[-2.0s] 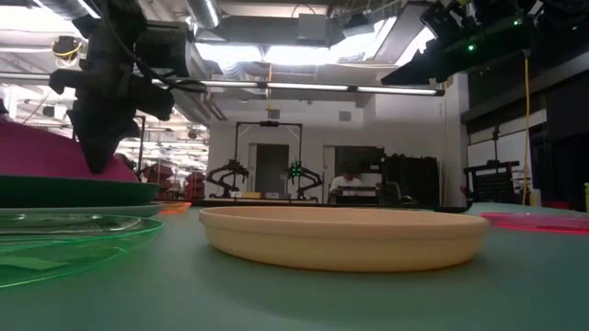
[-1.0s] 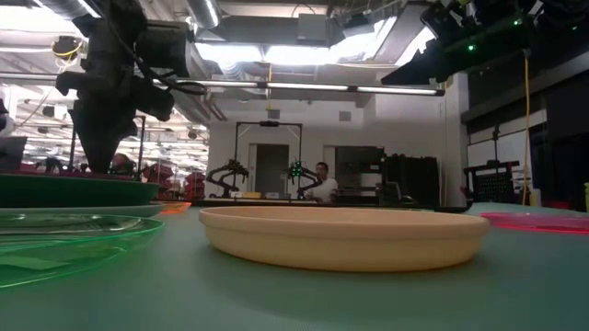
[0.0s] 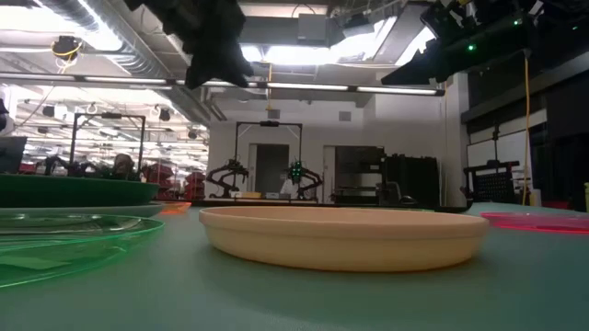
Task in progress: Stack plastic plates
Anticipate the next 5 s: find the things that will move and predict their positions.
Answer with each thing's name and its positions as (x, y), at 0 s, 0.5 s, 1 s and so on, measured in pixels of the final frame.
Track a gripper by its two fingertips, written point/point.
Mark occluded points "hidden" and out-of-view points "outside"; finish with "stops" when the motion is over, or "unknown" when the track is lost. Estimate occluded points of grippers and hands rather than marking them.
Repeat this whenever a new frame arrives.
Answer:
beige plastic plate: (343, 237) (343, 237) (343, 237) (343, 237) (343, 237) (343, 237) (325, 237) (306, 239) (315, 194) (281, 113) (184, 88)
robot's left gripper: (248, 84)/(251, 75) (275, 93)/(279, 84) (277, 150)/(282, 143) (286, 188)/(291, 183) (282, 200)/(287, 197) (273, 223)/(277, 221) (273, 224)/(275, 223) (277, 221)/(278, 221) (292, 201)/(292, 201) (281, 139)/(282, 139) (209, 105)/(209, 105)

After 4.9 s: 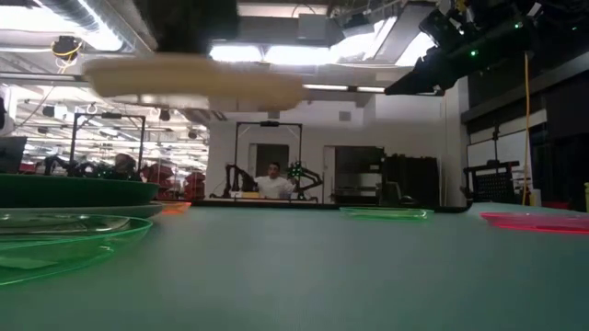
beige plastic plate: (193, 83) (124, 119) (78, 141) (52, 157) (44, 163) (46, 165) hidden hidden hidden hidden hidden
robot's left gripper: (218, 108)/(218, 107) (155, 133)/(155, 132) (115, 142)/(115, 142) (77, 152)/(77, 152) (67, 155)/(67, 155) (67, 155)/(67, 155) (68, 155)/(67, 154) (71, 155)/(71, 154) (113, 144)/(114, 142) (151, 129)/(157, 126) (171, 127)/(177, 123)

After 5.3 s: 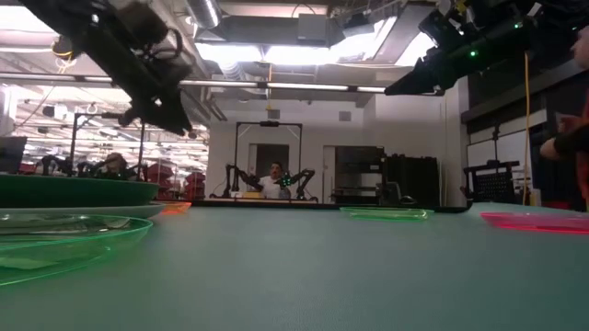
robot's left gripper: (185, 135)/(191, 131) (167, 176)/(174, 173) (161, 181)/(167, 179) (175, 172)/(181, 169) (195, 159)/(200, 157) (166, 186)/(168, 185) (160, 195)/(160, 194) (161, 195)/(161, 194) (156, 209)/(155, 208) stops

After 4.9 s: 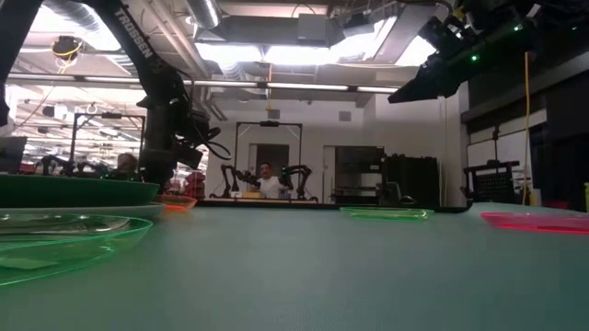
translucent orange plate: (156, 201) (165, 206) (181, 202) (209, 174) (188, 128) (126, 128) (81, 155) (50, 170) (43, 169) (53, 183) hidden
robot's left gripper: (156, 208)/(156, 208) (156, 208)/(156, 208) (176, 195)/(176, 195) (212, 169)/(212, 169) (203, 138)/(203, 138) (129, 136)/(129, 136) (87, 167)/(87, 167) (95, 174)/(95, 174) (87, 173)/(87, 173) (101, 180)/(95, 177) (89, 172)/(81, 167)

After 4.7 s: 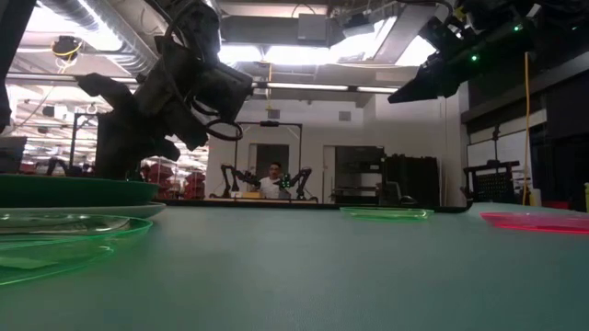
robot's left gripper: (102, 181)/(94, 176) (94, 163)/(87, 158) (204, 157)/(201, 153) (279, 127)/(279, 123) (289, 122)/(289, 118) stops
robot's right gripper: (392, 97)/(392, 96) (392, 97)/(392, 96) (391, 97)/(392, 96) (393, 98)/(394, 97) (397, 108)/(402, 106) (409, 171)/(413, 169) (413, 199)/(415, 198) (413, 200)/(415, 200) (417, 203)/(419, 204) (421, 215)/(422, 215) (420, 214)/(421, 215)

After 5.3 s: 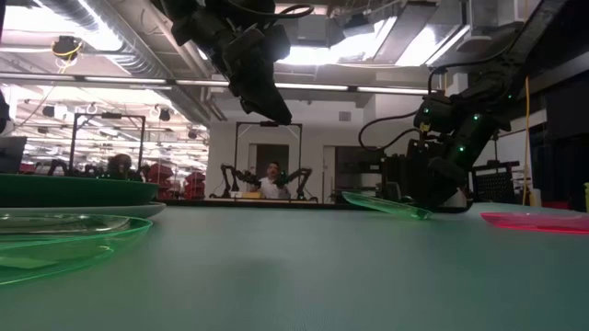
translucent green plate: (387, 205) (388, 205) (398, 203) (414, 200) (413, 206) (401, 211) (386, 206) (379, 203) (373, 200) (367, 197) (366, 197)
robot's left gripper: (289, 122)/(289, 119) (289, 122)/(289, 119) (289, 122)/(289, 119) (289, 122)/(289, 119) (288, 124)/(289, 120) (284, 129)/(288, 125) (298, 118)/(304, 113) (313, 155)/(321, 151) (319, 160)/(326, 155) (321, 180)/(329, 176) (323, 184)/(328, 181)
robot's right gripper: (420, 214)/(421, 215) (420, 214)/(421, 215) (420, 215)/(421, 215) (420, 214)/(420, 214) (415, 211)/(415, 211) (405, 205)/(405, 205) (381, 192)/(381, 192) (366, 180)/(366, 180) (361, 174)/(361, 174) stops

